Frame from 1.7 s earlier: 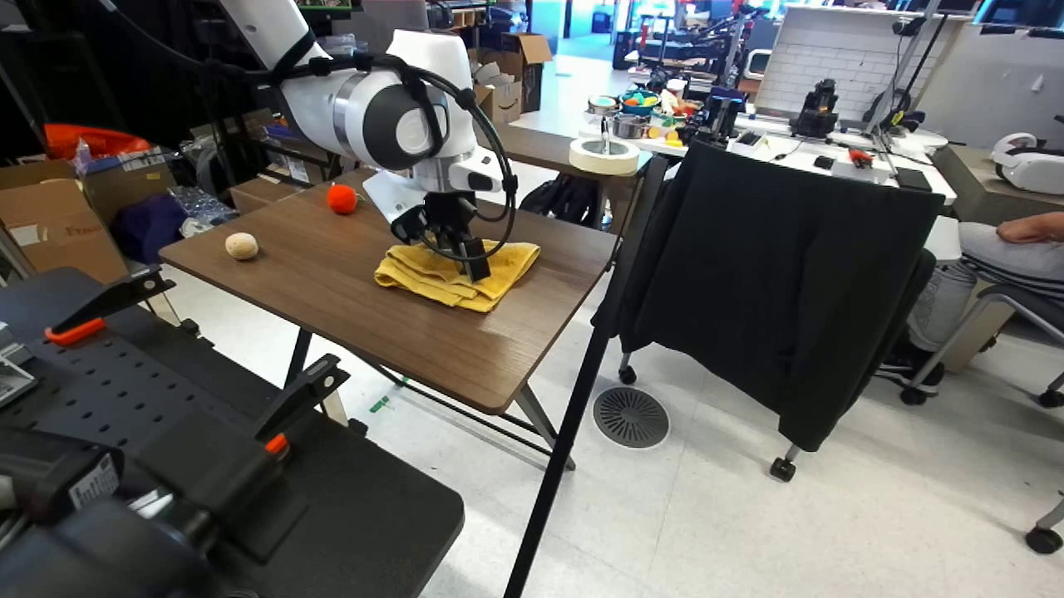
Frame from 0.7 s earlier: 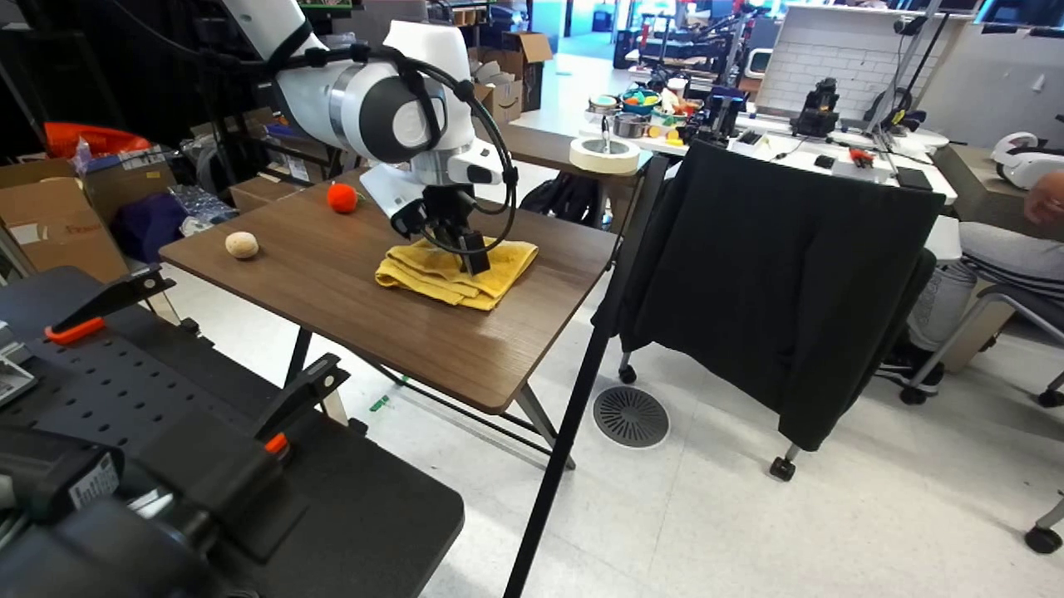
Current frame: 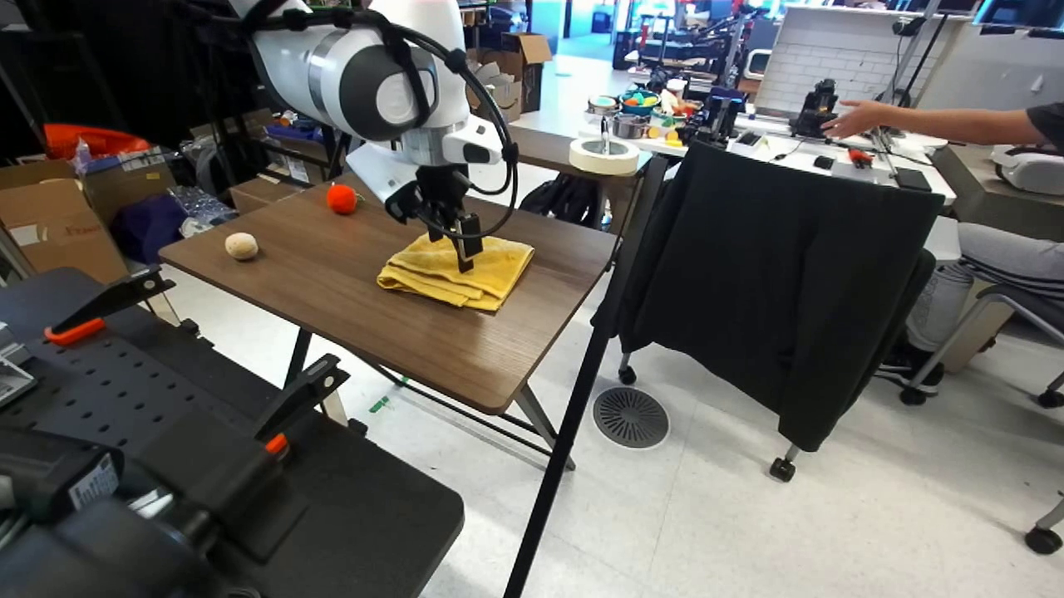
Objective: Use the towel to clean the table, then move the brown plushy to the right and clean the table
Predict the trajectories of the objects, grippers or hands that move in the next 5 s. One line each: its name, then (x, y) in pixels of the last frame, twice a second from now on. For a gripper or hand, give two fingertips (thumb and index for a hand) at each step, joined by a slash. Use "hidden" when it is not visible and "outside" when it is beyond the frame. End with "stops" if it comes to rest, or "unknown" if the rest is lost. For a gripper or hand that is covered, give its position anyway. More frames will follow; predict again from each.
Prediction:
yellow folded towel: (455, 271) (504, 263) (513, 263) (514, 265) (450, 279) (401, 303) (449, 330) (405, 303) (369, 278) (391, 266) (406, 259)
human hand: (841, 103)/(821, 126) (807, 106)/(793, 128) (802, 110)/(790, 130) (800, 115)/(788, 131) (802, 116)/(791, 134) (841, 107)/(827, 123) (958, 98)/(948, 106) (988, 181)/(979, 188) (1015, 254)/(1007, 259) (1023, 254)/(1015, 261) (1029, 254)/(1021, 262)
gripper: (466, 269)/(438, 242) (508, 283)/(488, 255) (532, 264)/(519, 233) (525, 287)/(499, 262) (468, 294)/(430, 278) (415, 312)/(371, 304) (477, 335)/(436, 327) (468, 321)/(430, 309) (378, 293)/(341, 277) (399, 264)/(365, 245) (422, 262)/(390, 242)

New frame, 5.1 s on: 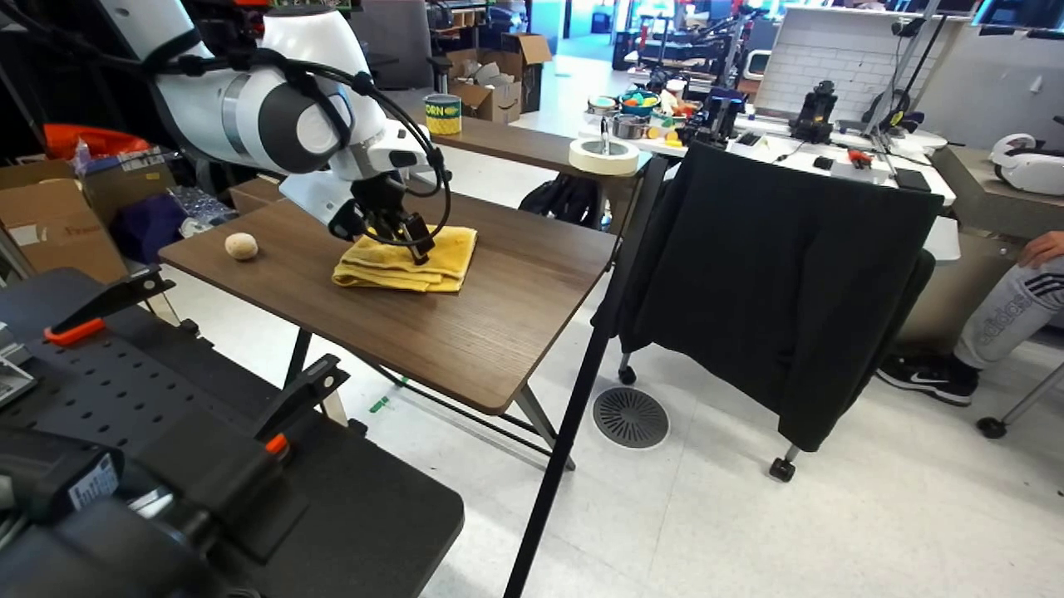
yellow folded towel: (406, 259) (397, 236) (457, 227) (447, 222) (391, 217) (357, 214) stops
red plush tomato: hidden hidden (343, 199) (343, 199) (297, 200) (255, 225) (282, 336) hidden hidden hidden hidden
gripper: (422, 264)/(390, 243) (406, 246)/(376, 224) (475, 235)/(453, 211) (471, 239)/(444, 219) (391, 223)/(356, 207) (313, 181)/(272, 163) (277, 179)/(235, 158) (285, 225)/(246, 204) (287, 243)/(245, 226) (268, 255)/(223, 240) (262, 255)/(242, 248)

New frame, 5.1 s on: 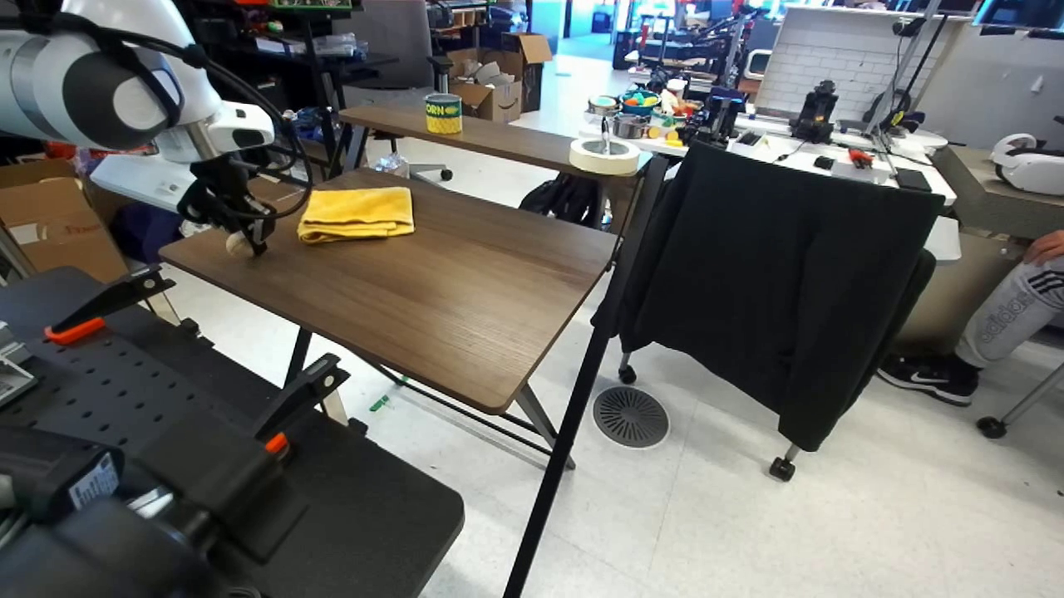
yellow folded towel: (357, 214) (357, 214) (357, 214) (357, 214) (357, 214) (357, 214) (357, 214) (357, 214) (348, 209) (307, 230) (273, 248)
light brown round plushy: (241, 244) (360, 180) (500, 184) (557, 236) (559, 260) stops
gripper: (263, 251)/(251, 247) (373, 188)/(367, 185) (518, 193)/(513, 188) (579, 249)/(576, 243) (572, 271)/(569, 264) (553, 250)/(540, 226) (419, 212)/(399, 182) (363, 221)/(341, 197) (349, 212)/(327, 191) (335, 238)/(310, 216) (276, 281)/(236, 264)

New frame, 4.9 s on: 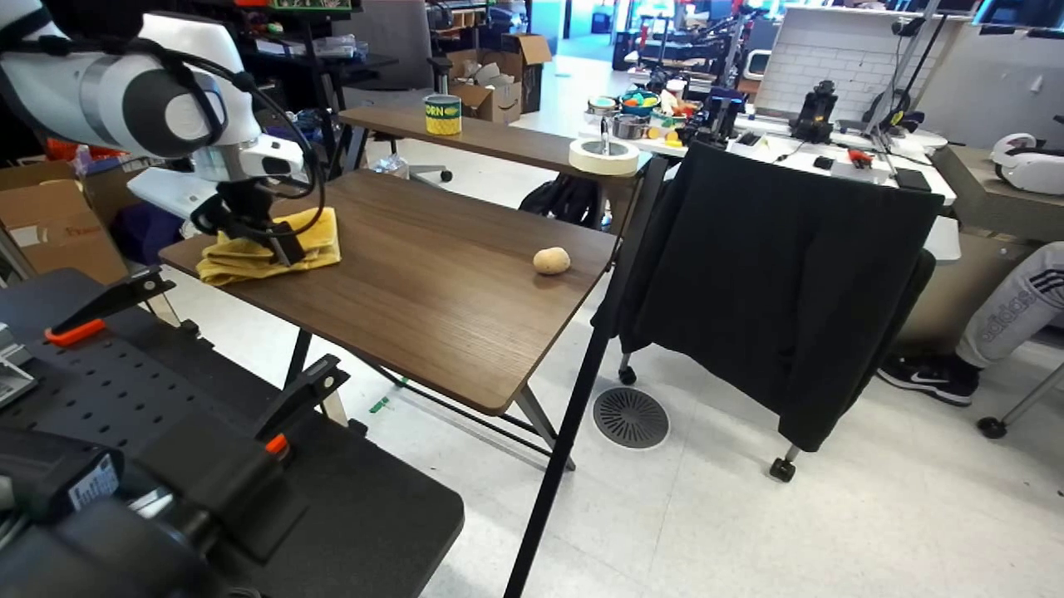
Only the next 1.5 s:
gripper: (289, 276)/(251, 258) (219, 311)/(170, 299) (291, 342)/(252, 330) (286, 322)/(245, 306)

